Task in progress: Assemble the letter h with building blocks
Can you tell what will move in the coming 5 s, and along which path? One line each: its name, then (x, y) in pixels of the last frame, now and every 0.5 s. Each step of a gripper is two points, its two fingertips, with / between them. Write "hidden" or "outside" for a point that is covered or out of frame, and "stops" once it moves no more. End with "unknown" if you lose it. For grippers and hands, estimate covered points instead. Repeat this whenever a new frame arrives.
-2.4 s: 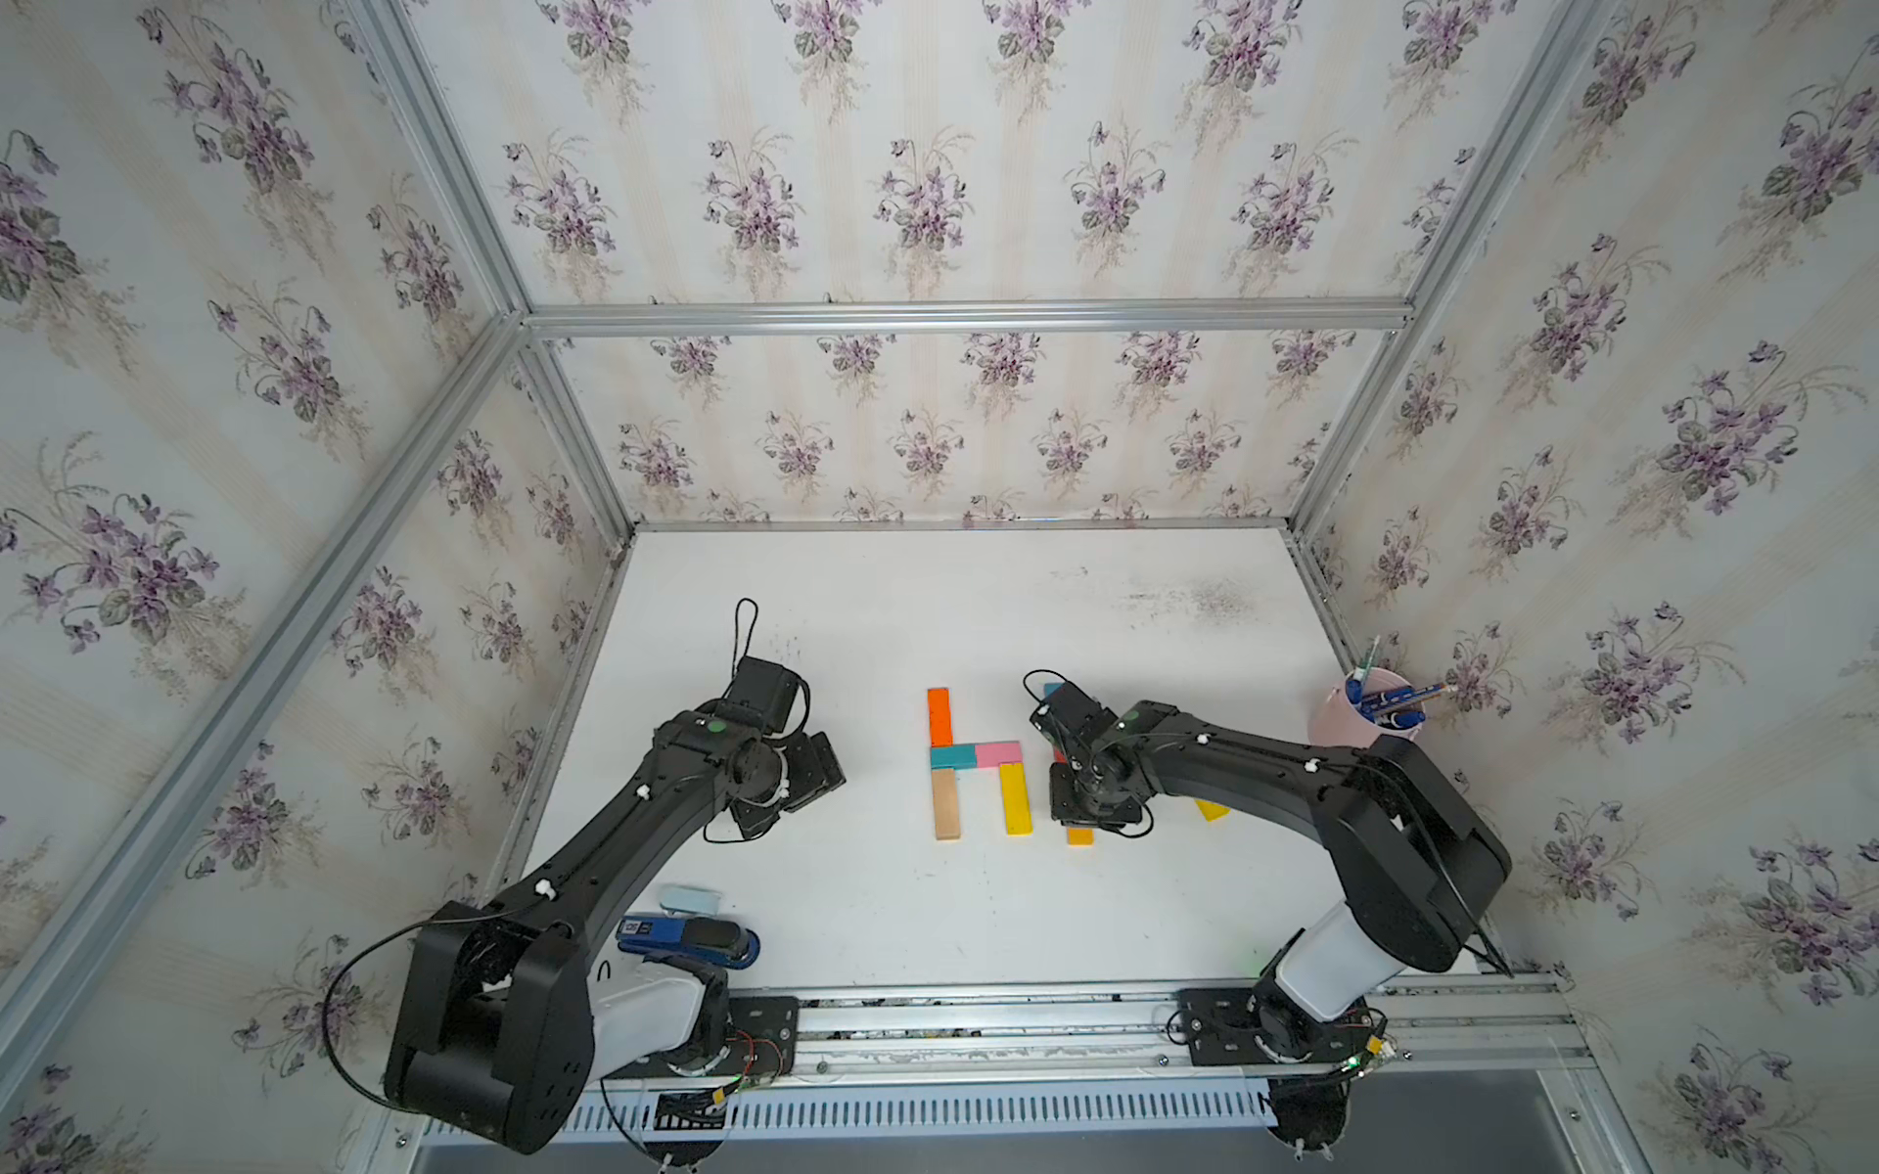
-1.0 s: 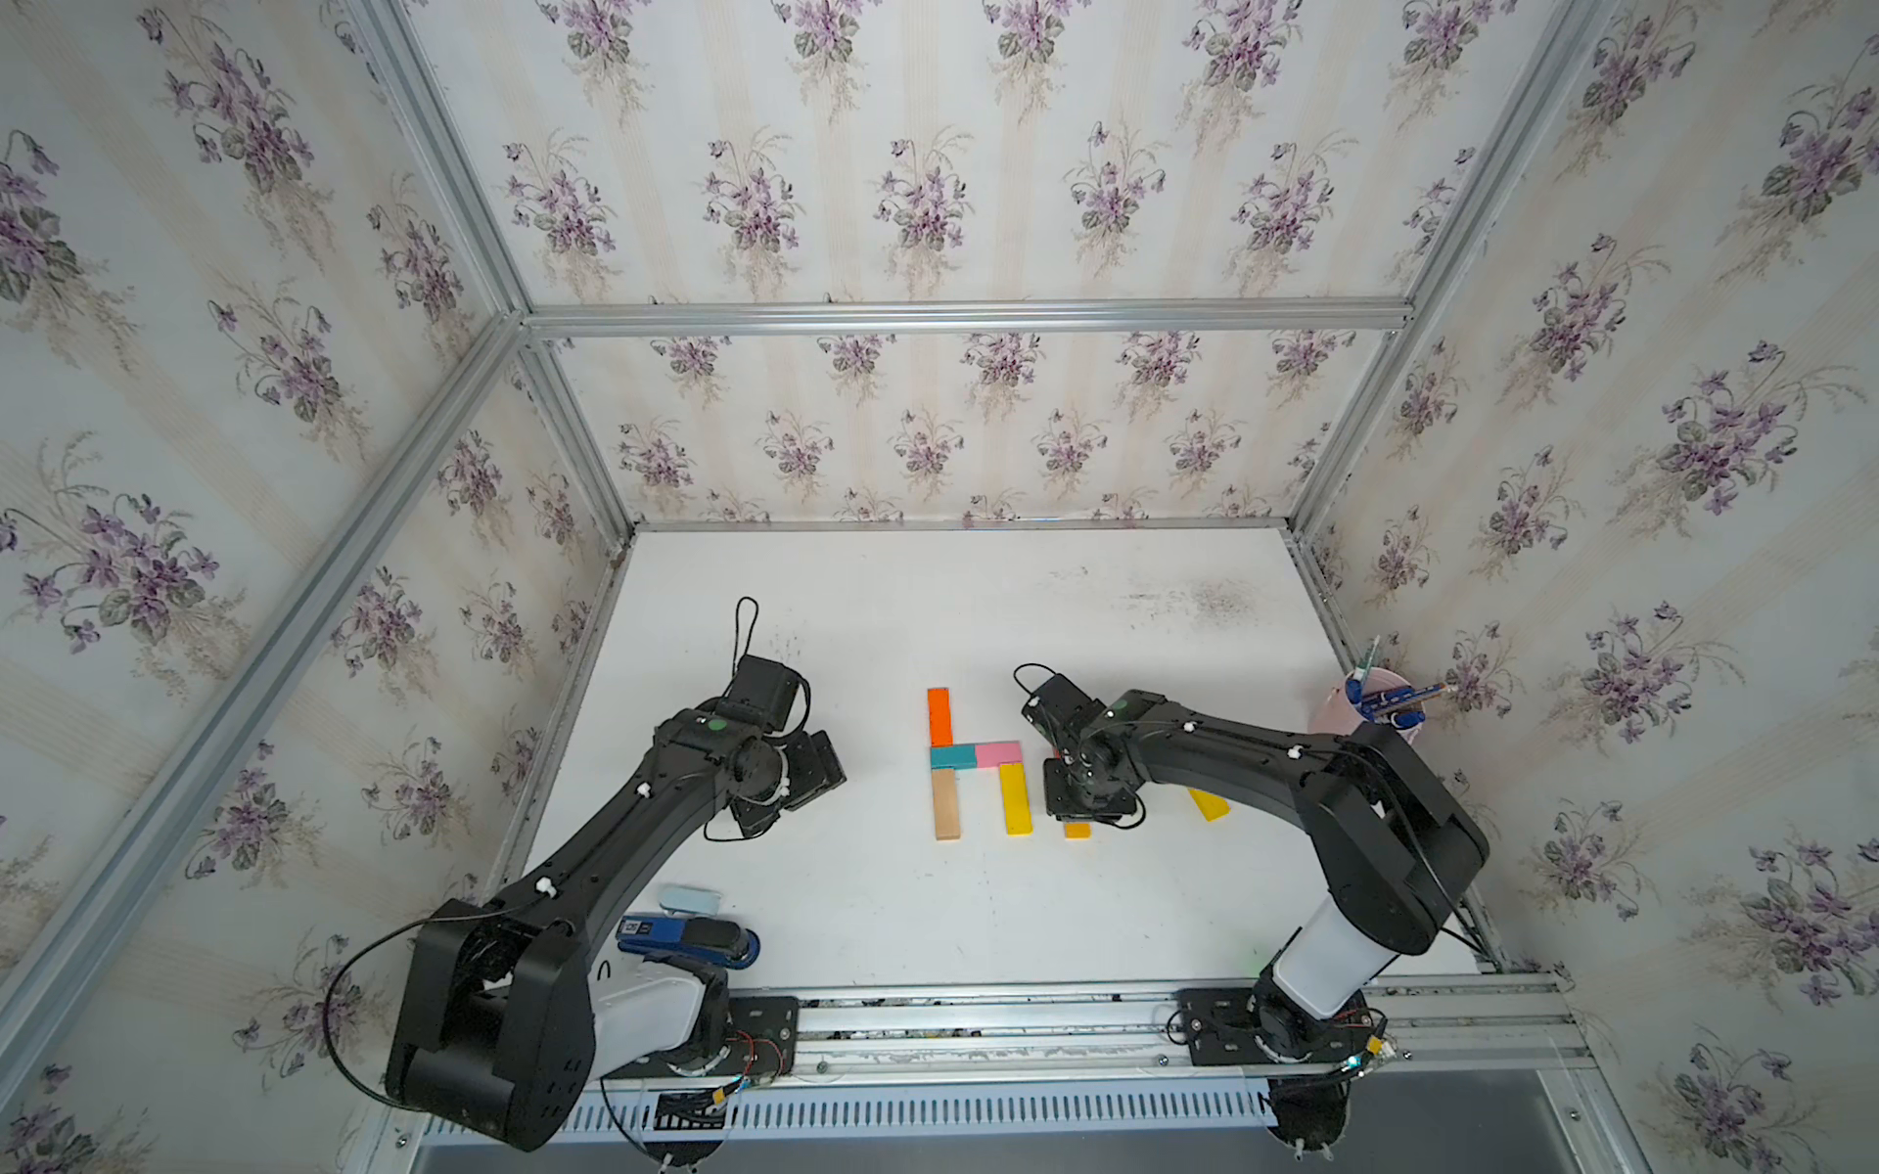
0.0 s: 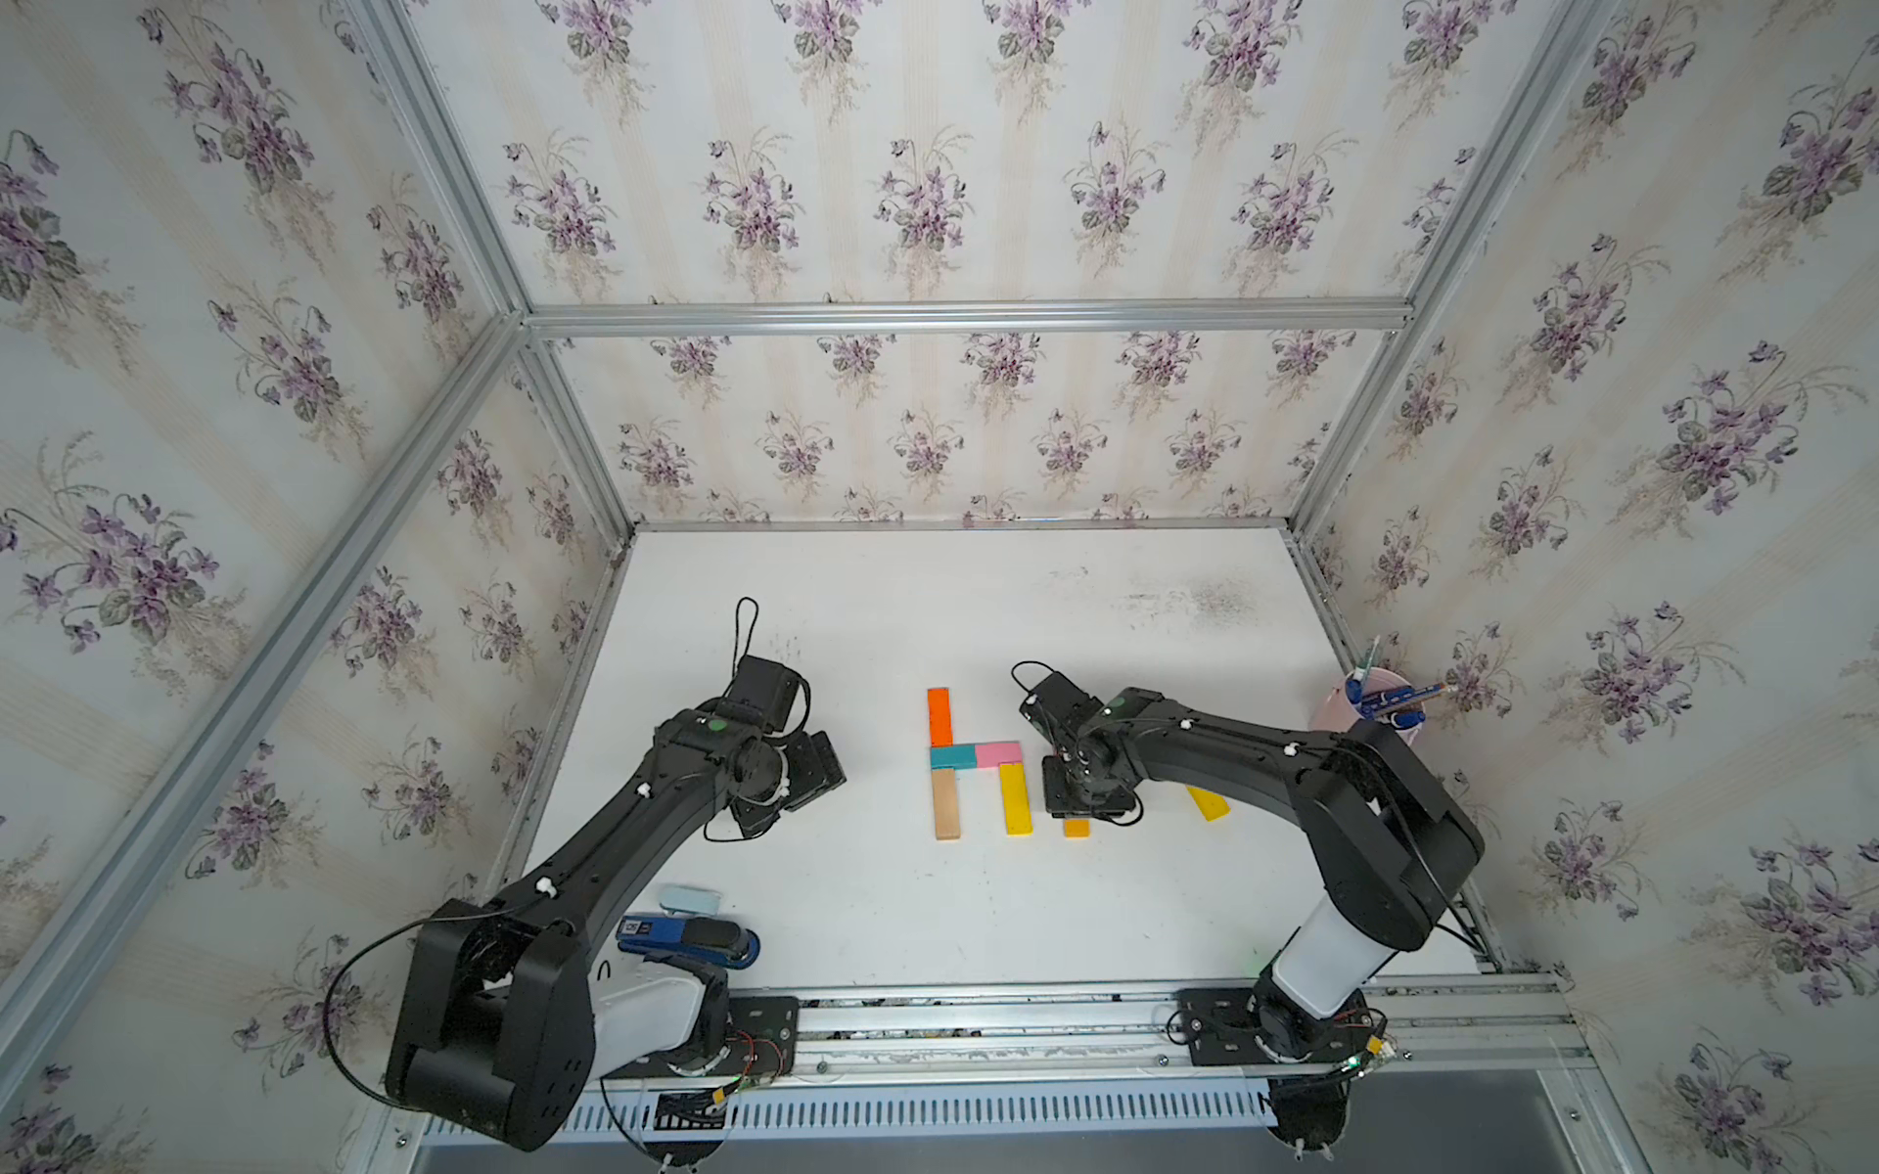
yellow long block: (1201, 787) (1201, 787) (1201, 787) (1201, 787) (1201, 787) (1201, 787) (1193, 787) (1178, 787) (1153, 789) (1145, 804) (1142, 822)
robot's right gripper: (1060, 805)/(1088, 805) (1062, 805)/(1086, 804) (1062, 803)/(1084, 802) (1059, 801)/(1088, 801) (1049, 772)/(1098, 772) (1177, 746)/(1237, 777) (1170, 771)/(1217, 794) (1172, 782)/(1204, 799) (1159, 775)/(1174, 780) (1131, 819)/(1152, 821) (1133, 813)/(1156, 816)

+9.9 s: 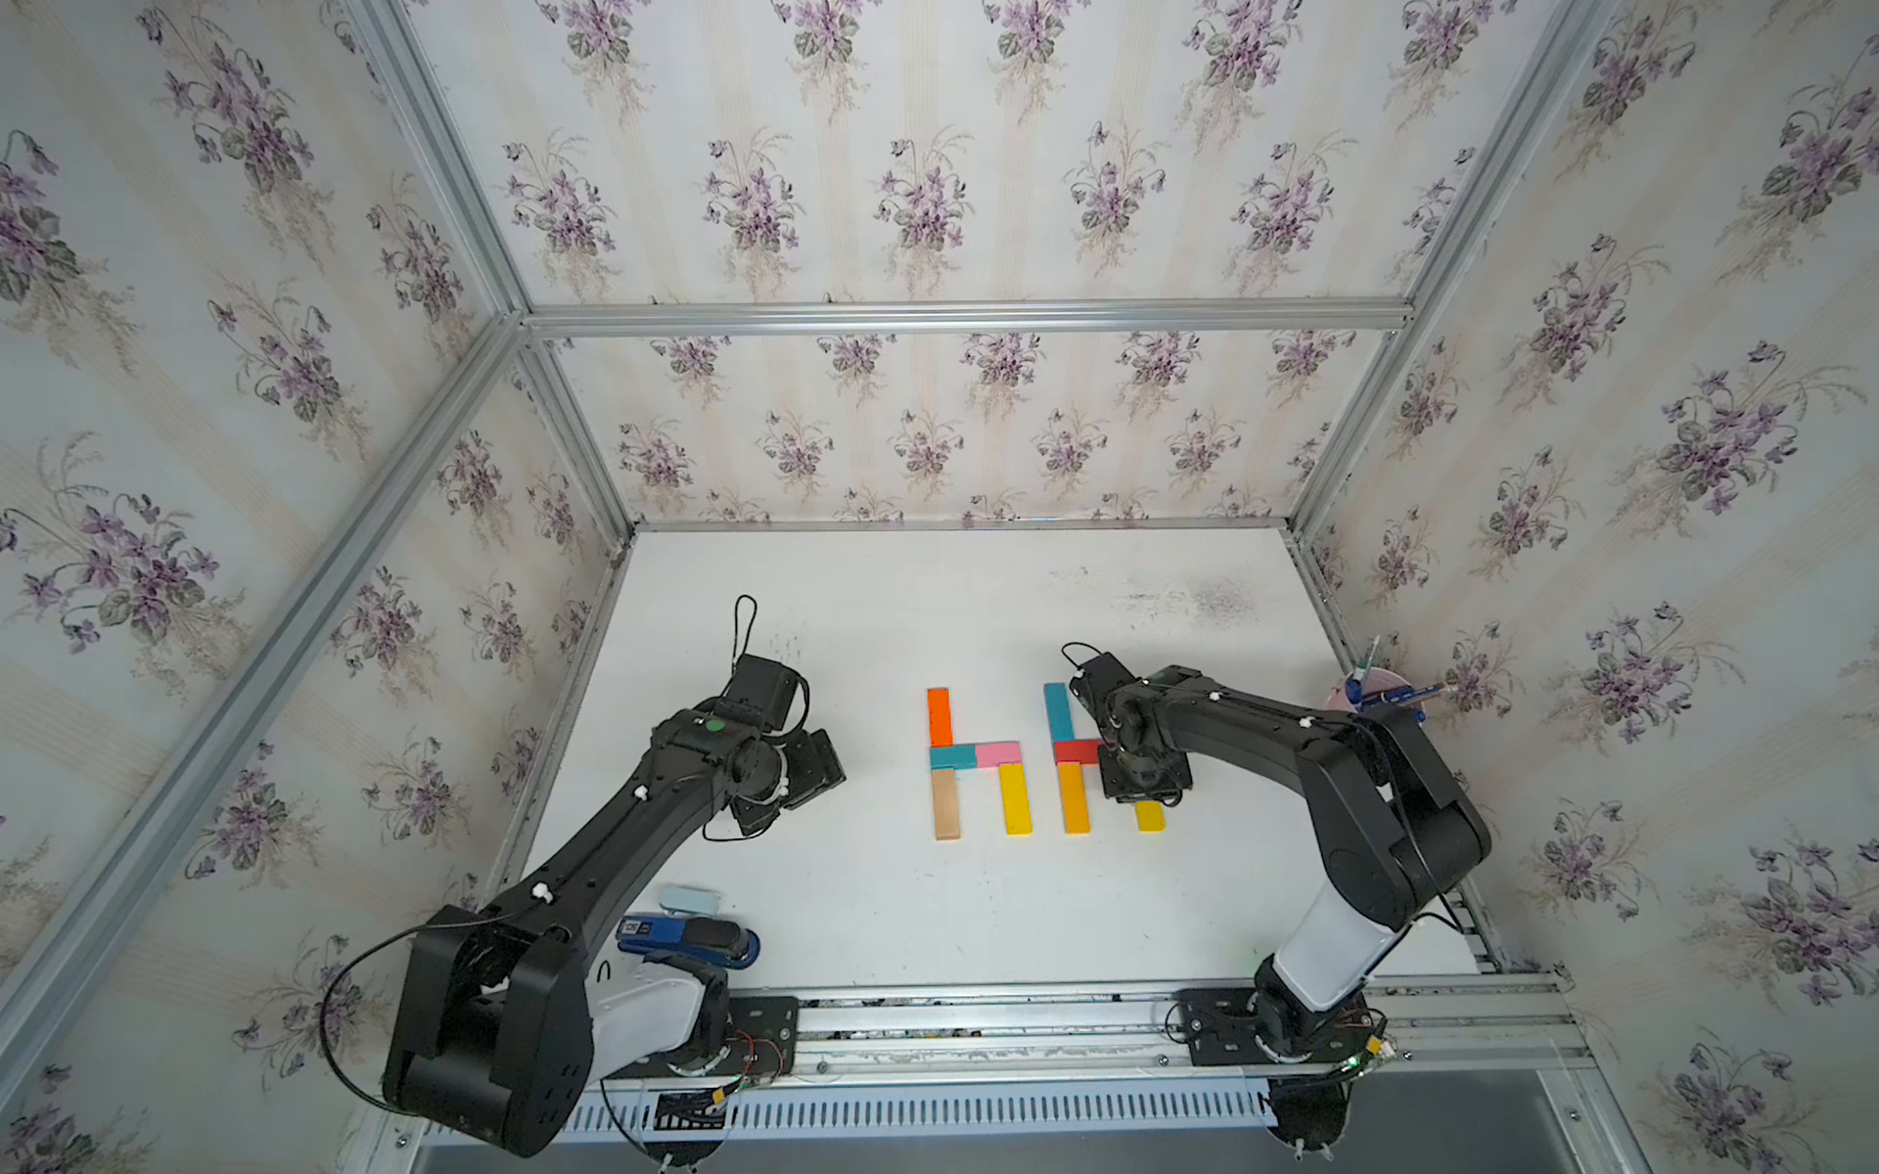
robot's right gripper: (1133, 800)/(1156, 797) (1133, 800)/(1156, 797) (1133, 800)/(1156, 797) (1129, 800)/(1169, 795) (1096, 771)/(1146, 774) (1106, 805)/(1158, 811) (1122, 805)/(1139, 807) stops

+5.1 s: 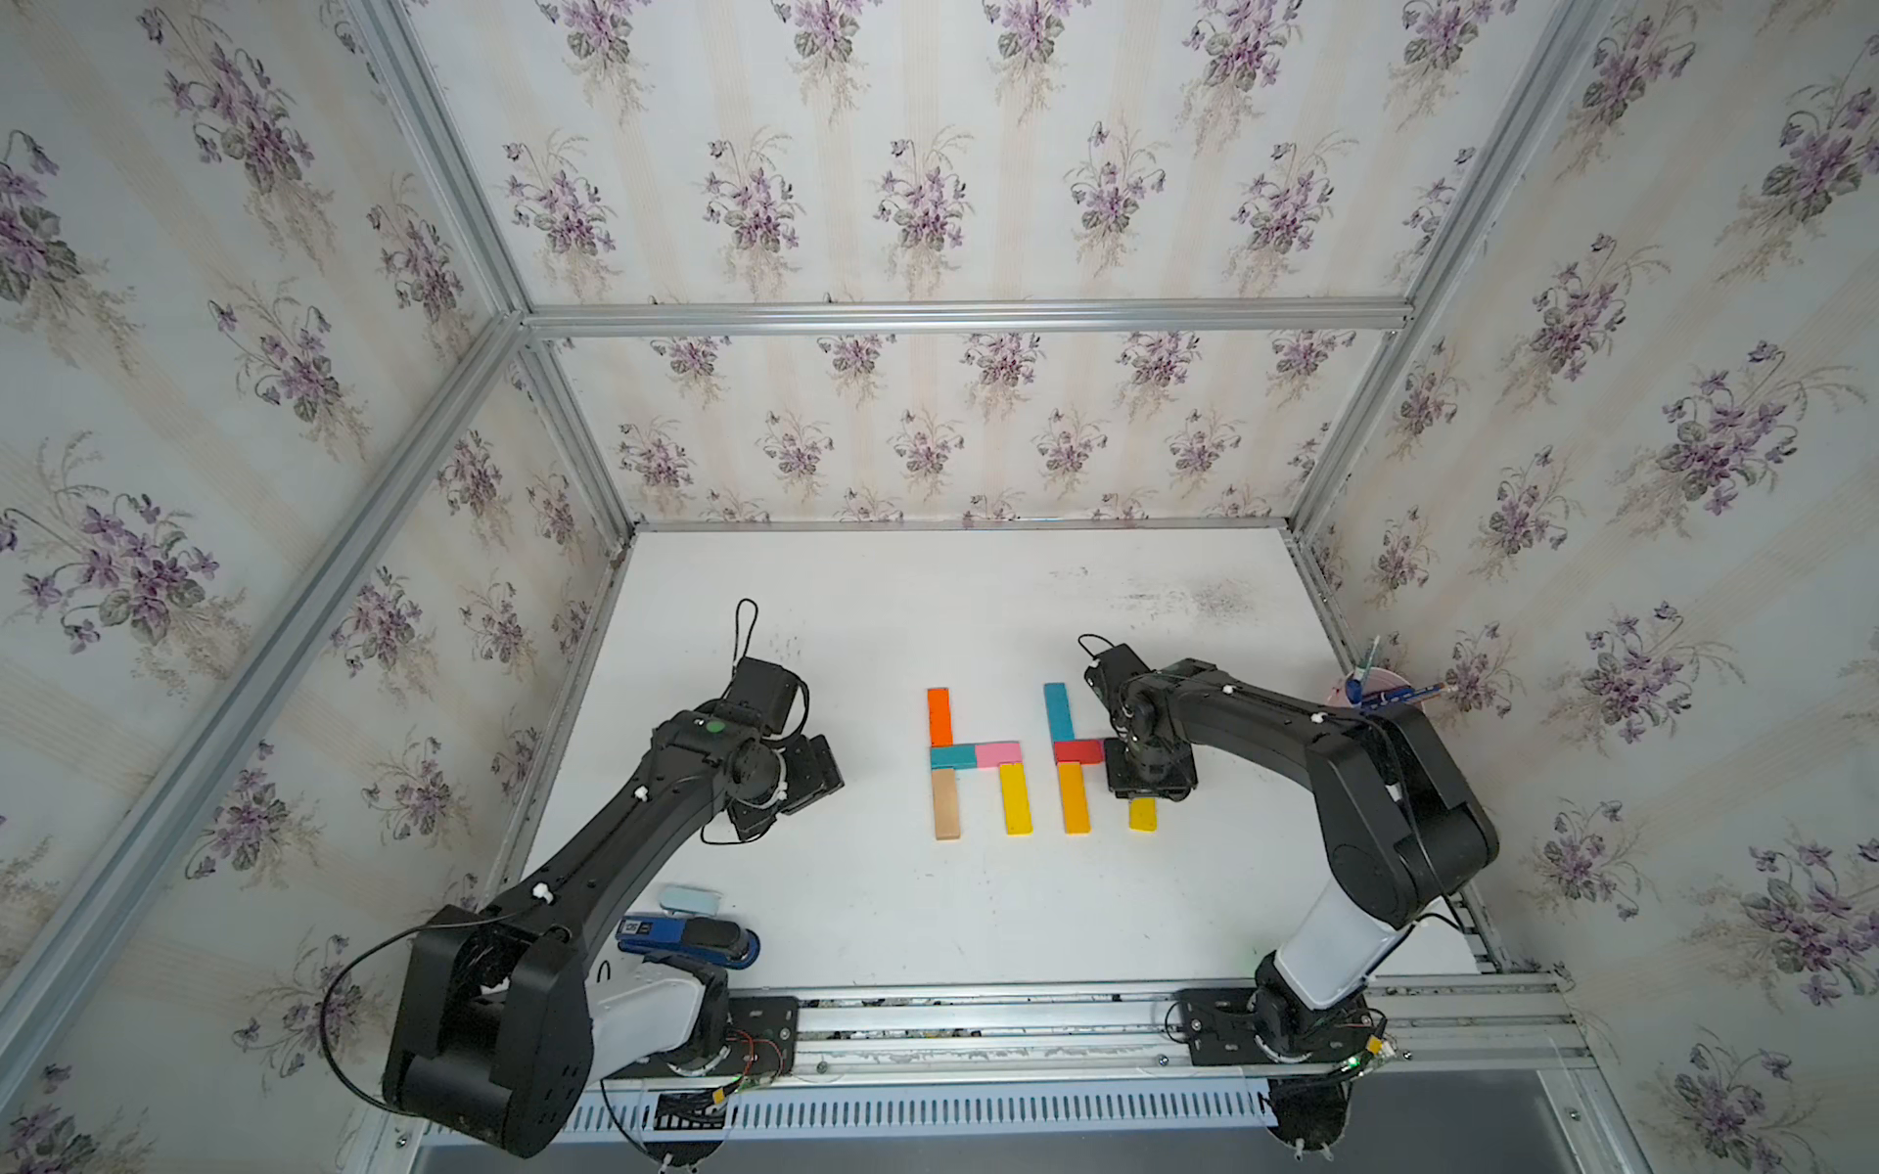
robot's right gripper: (1128, 792)/(1158, 792) (1128, 793)/(1154, 792) (1132, 791)/(1152, 789) (1130, 792)/(1154, 789) (1114, 735)/(1160, 737) (1111, 699)/(1149, 706) (1126, 727)/(1160, 733) (1130, 733)/(1162, 738) (1127, 691)/(1162, 698) (1155, 740)/(1188, 749) (1143, 743)/(1174, 750)

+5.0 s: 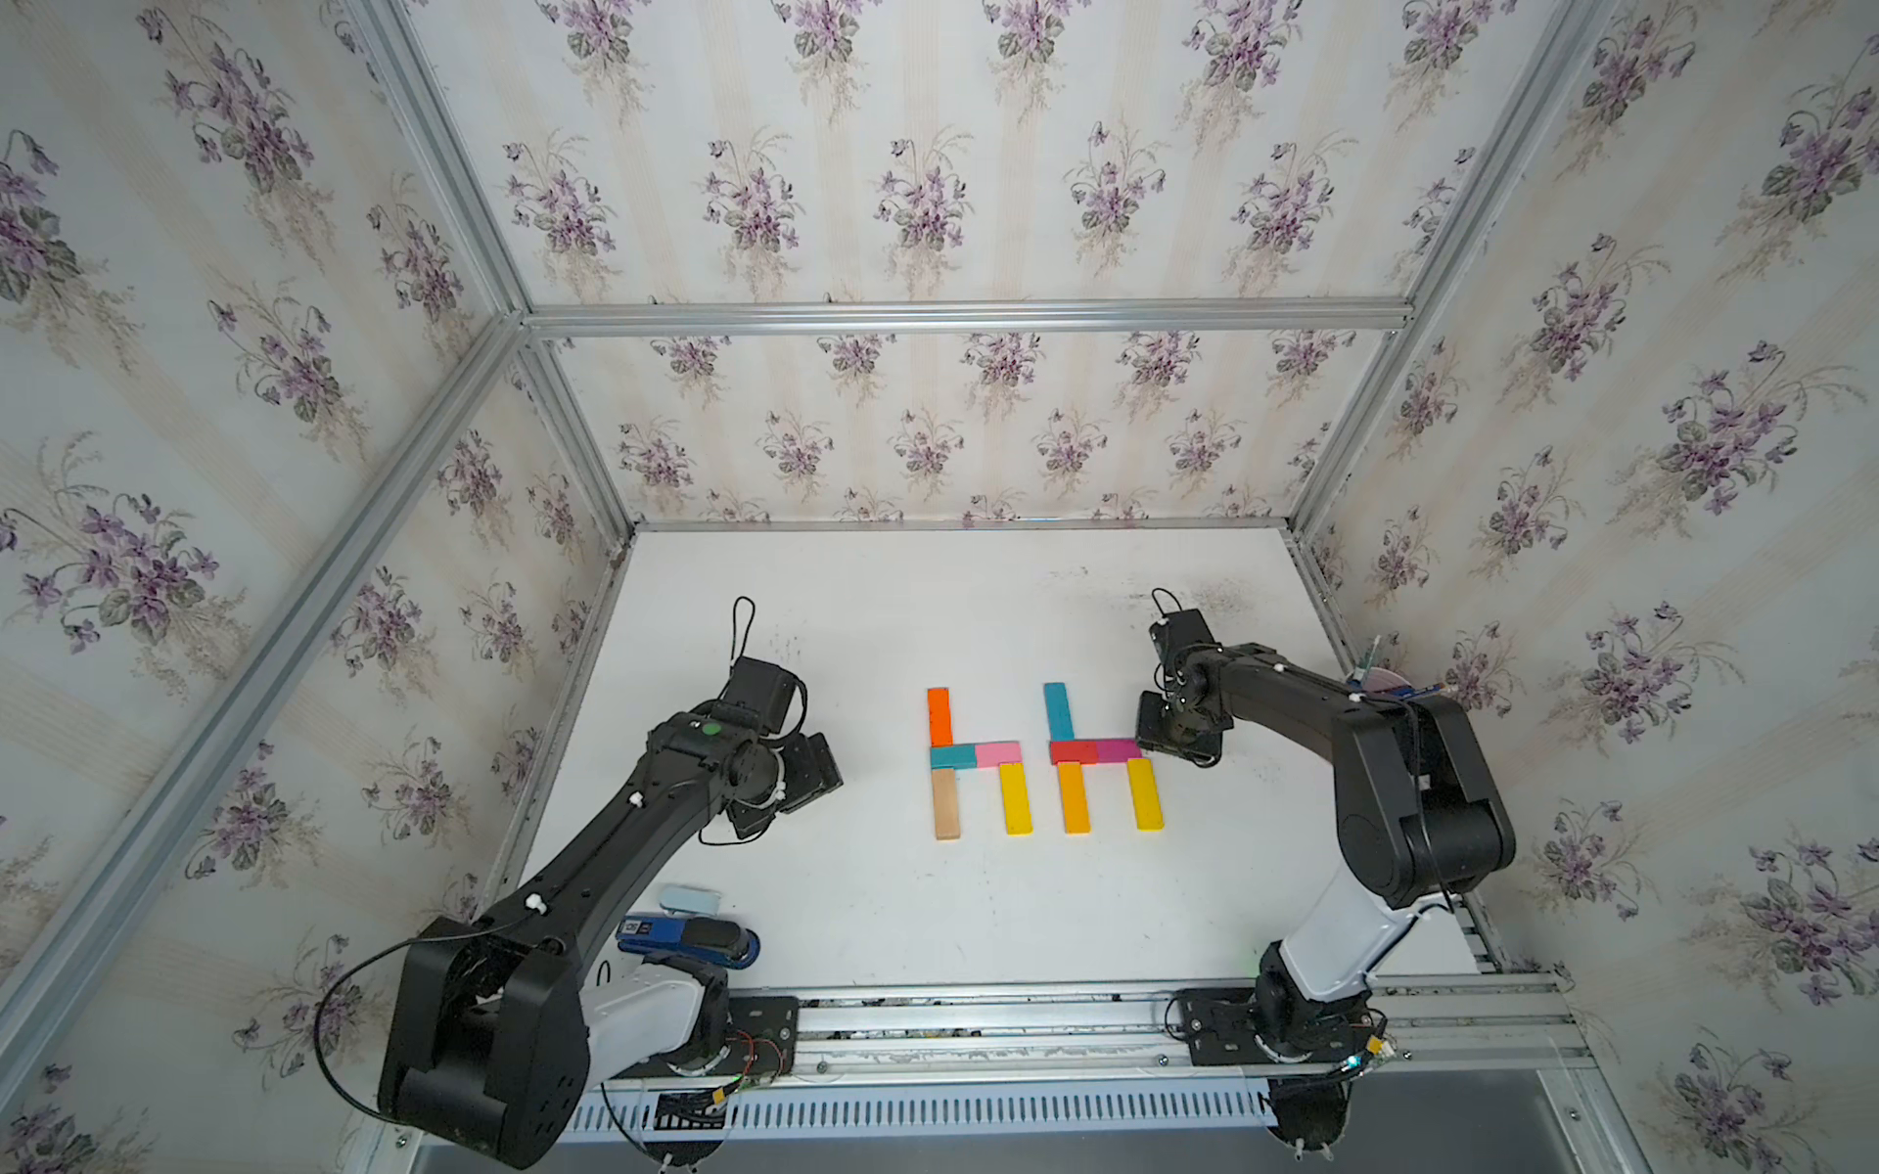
robot's right gripper: (1143, 743)/(1174, 750) (1163, 738)/(1196, 746) (1057, 737)/(1122, 724) (1047, 745)/(1110, 726) (1047, 747)/(1108, 729) (1054, 748)/(1114, 732) (1042, 722)/(1106, 710) (1175, 750)/(1211, 764) (1163, 773)/(1197, 785) (1161, 772)/(1195, 784) (1162, 708)/(1209, 727)

